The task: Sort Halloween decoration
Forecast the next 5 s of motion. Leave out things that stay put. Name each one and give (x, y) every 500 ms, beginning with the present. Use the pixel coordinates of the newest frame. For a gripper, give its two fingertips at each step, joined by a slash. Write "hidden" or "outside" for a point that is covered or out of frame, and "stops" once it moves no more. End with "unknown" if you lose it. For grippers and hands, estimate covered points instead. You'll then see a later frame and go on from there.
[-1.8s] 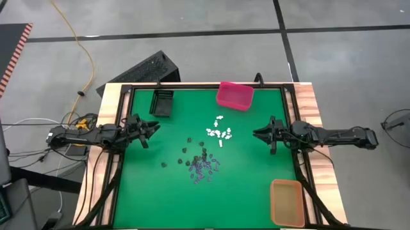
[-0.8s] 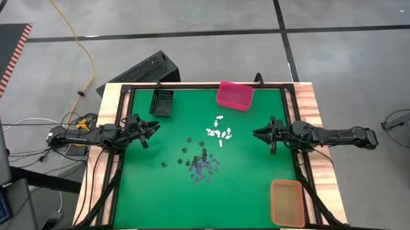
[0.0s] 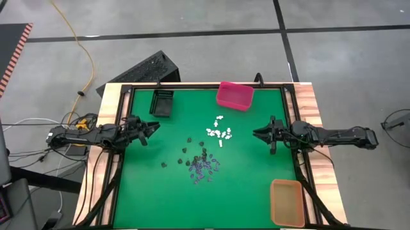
small black decoration: (201, 144) (201, 144) (201, 144) (201, 144) (201, 144) (201, 144) (201, 144) (201, 144) (198, 139) (190, 126) (182, 114)
robot's left gripper: (158, 123)/(159, 125) (157, 121)/(158, 122) (150, 112)/(149, 113) (157, 106)/(156, 113) (151, 103)/(151, 112) stops
robot's right gripper: (252, 135)/(252, 132) (252, 132)/(252, 130) (249, 120)/(250, 116) (223, 137)/(224, 128) (200, 144)/(201, 135) (199, 144)/(199, 136) (201, 146)/(201, 138) (202, 146)/(202, 141) (202, 145)/(202, 142) (190, 139)/(190, 135) (181, 116)/(181, 111)

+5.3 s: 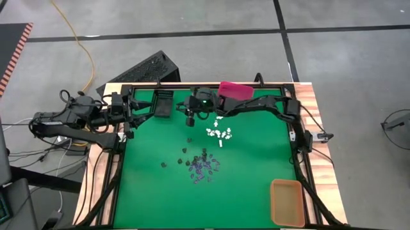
small black decoration: (177, 107) (161, 104) (163, 105) stops
robot's right gripper: (175, 108)/(176, 104) (162, 105)/(163, 101) (163, 108)/(165, 101) (177, 110)/(177, 102) (231, 98)/(231, 93) (232, 117)/(232, 113) (207, 133)/(208, 127) (188, 140)/(188, 131) (188, 143)/(187, 134) stops

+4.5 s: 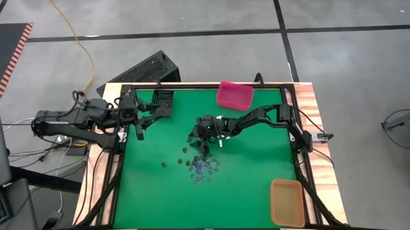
small black decoration: (189, 140) (189, 140) (189, 140) (189, 140) (188, 140) (188, 140) (184, 132) (179, 127) (189, 130) stops
robot's right gripper: (190, 144)/(189, 135) (190, 144)/(188, 135) (185, 145)/(184, 137) (187, 143)/(187, 136) (188, 142)/(188, 138) (187, 140)/(187, 137) (181, 132)/(181, 129) (172, 116)/(172, 113) (178, 123)/(178, 118) (190, 125)/(189, 119) (194, 131)/(193, 126)

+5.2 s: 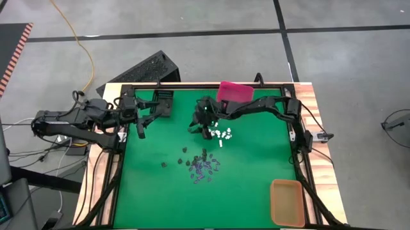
small black decoration: (190, 130) (190, 130) (190, 130) (190, 130) (187, 128) (177, 117) (169, 107) (167, 102) (165, 102) stops
robot's left gripper: (158, 103)/(161, 112) (158, 103)/(161, 112) (158, 103)/(161, 112) (158, 103)/(161, 112) (158, 102)/(161, 111) (158, 102)/(161, 111) (158, 102)/(161, 111) (144, 99)/(147, 106) (142, 101)/(146, 108) (142, 106)/(145, 112) (142, 108)/(145, 114)
robot's right gripper: (191, 133)/(189, 126) (190, 131)/(189, 123) (189, 136)/(188, 128) (190, 133)/(190, 130) (186, 129)/(186, 125) (174, 118)/(174, 114) (170, 108)/(171, 104) (168, 104)/(169, 99) (160, 101)/(161, 97) (162, 106)/(163, 102) (162, 106)/(164, 99)

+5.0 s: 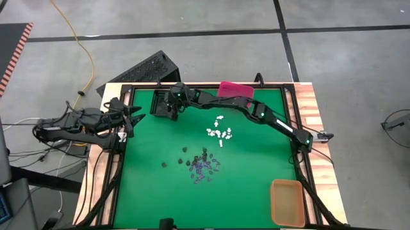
robot's right gripper: (163, 107)/(164, 100) (174, 100)/(174, 94) (205, 107)/(204, 106) (227, 108)/(227, 108) (226, 140)/(226, 139) (208, 151)/(208, 150) (202, 149)/(202, 146) stops

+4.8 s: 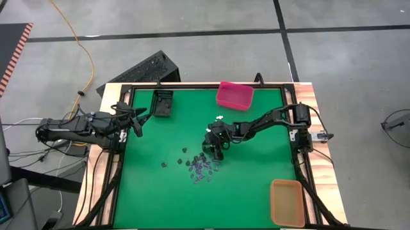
small black decoration: (204, 150) (204, 150) (203, 148) (201, 144) (200, 139) (185, 127) (169, 115) (159, 107) stops
robot's right gripper: (203, 150)/(202, 143) (203, 150)/(202, 144) (202, 150)/(202, 145) (202, 147)/(202, 144) (197, 140)/(197, 136) (184, 121)/(184, 117) (165, 111)/(166, 108) (159, 109)/(160, 106) (161, 113)/(162, 106) (186, 113)/(185, 110) (209, 119)/(209, 118)

